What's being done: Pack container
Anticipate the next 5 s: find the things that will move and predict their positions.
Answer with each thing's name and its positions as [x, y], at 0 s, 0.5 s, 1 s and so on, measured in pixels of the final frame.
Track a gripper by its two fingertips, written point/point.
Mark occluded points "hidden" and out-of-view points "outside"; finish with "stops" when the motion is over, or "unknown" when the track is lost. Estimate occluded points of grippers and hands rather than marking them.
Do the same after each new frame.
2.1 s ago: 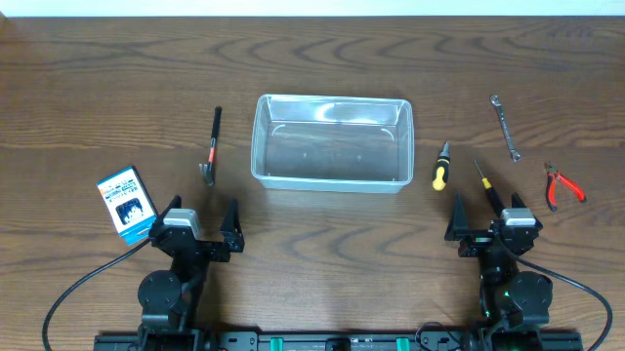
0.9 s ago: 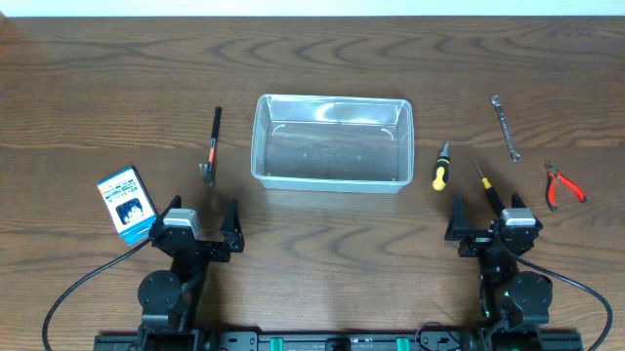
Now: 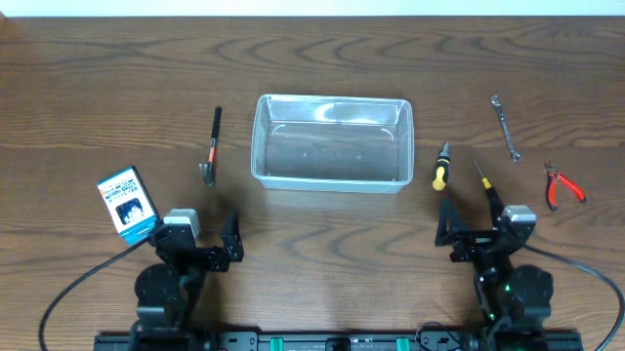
robot's right gripper: [443, 201]/[488, 201] [445, 191]/[497, 194] [447, 157]/[496, 175] [435, 160]/[479, 177] [430, 165]/[473, 181] [428, 173]/[470, 187] [423, 175]/[467, 188] [423, 177]/[466, 189] [425, 178]/[463, 188] [436, 181]/[452, 185] [438, 181]/[450, 185]

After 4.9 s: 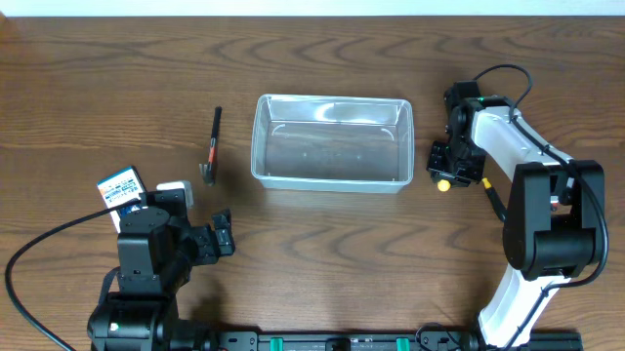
stubby yellow and black screwdriver: [446, 168] [446, 168] [446, 168] [448, 164] [452, 155] [454, 137] [407, 120] [345, 145] [342, 162] [340, 172] [342, 173]
robot's right gripper: [438, 181]/[450, 185] [438, 181]/[450, 185] [438, 181]/[450, 184] [438, 181]/[450, 184] [443, 169]/[455, 173] [447, 152]/[459, 155] [389, 133]/[401, 127] [357, 158]/[362, 147] [353, 177]/[357, 167] [351, 187]/[361, 161] [368, 121]/[408, 94]

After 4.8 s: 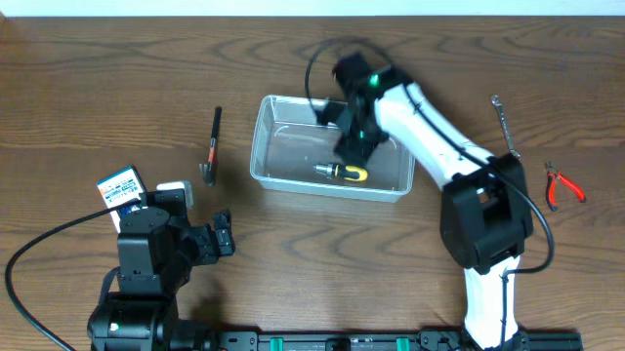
robot's right gripper: [348, 161]/[365, 136] [466, 102]/[526, 98] [471, 181]/[533, 186] [479, 222]/[535, 219] [481, 209]/[527, 196] [479, 219]/[519, 203] [484, 216]/[518, 203] [491, 213]/[511, 205] [495, 211]/[505, 207] stops

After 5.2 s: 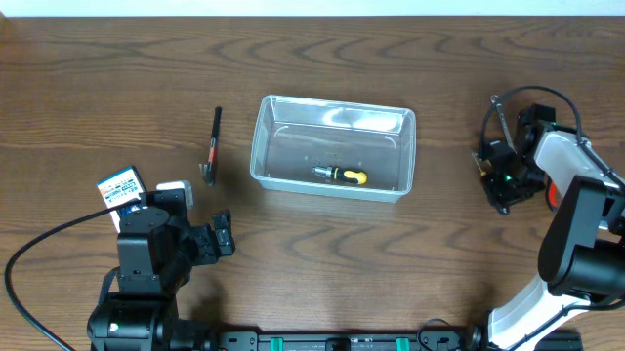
slim black-handled screwdriver: [492, 188] [437, 119] [369, 123] [346, 154] [340, 164] stops
robot's right gripper: [492, 202]/[499, 200] [451, 105]/[459, 101] [365, 139]/[368, 131] [356, 166]/[357, 159] [356, 174]/[359, 153] [357, 120]/[381, 85] [494, 69]/[553, 64] [500, 101]/[549, 97] [483, 130]/[525, 123] [481, 130]/[523, 122] [477, 130]/[518, 123]

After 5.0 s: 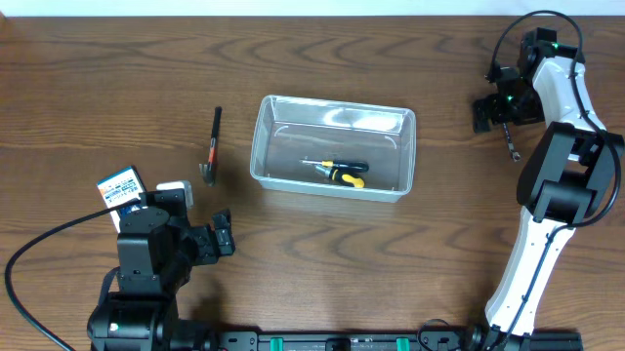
small silver wrench: [505, 128] [503, 129] [501, 130] [499, 131] [499, 131] [490, 120] [400, 97] [355, 138] [349, 154] stops
robot's right gripper: [477, 130]/[518, 123] [485, 130]/[511, 126] [491, 129]/[504, 127] [495, 129]/[500, 128] [496, 129]/[499, 128] [486, 113]/[488, 113] [390, 100]/[392, 98] [349, 147]/[350, 145] [346, 160]/[349, 147] [364, 130]/[383, 102] [539, 113]/[608, 120]

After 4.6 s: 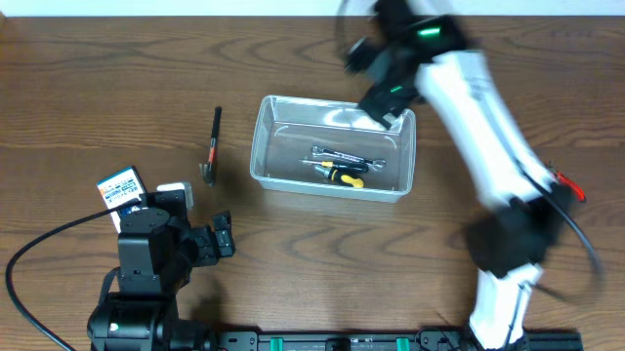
robot's right gripper: [381, 111]/[416, 75] [552, 122]/[621, 136] [529, 185]/[589, 201] [514, 189]/[564, 196] [512, 181]/[559, 186] [526, 181]/[573, 189] [522, 189]/[568, 198] [526, 186]/[564, 194] [538, 187]/[552, 190] [542, 188]/[546, 188] [542, 187]/[544, 187]

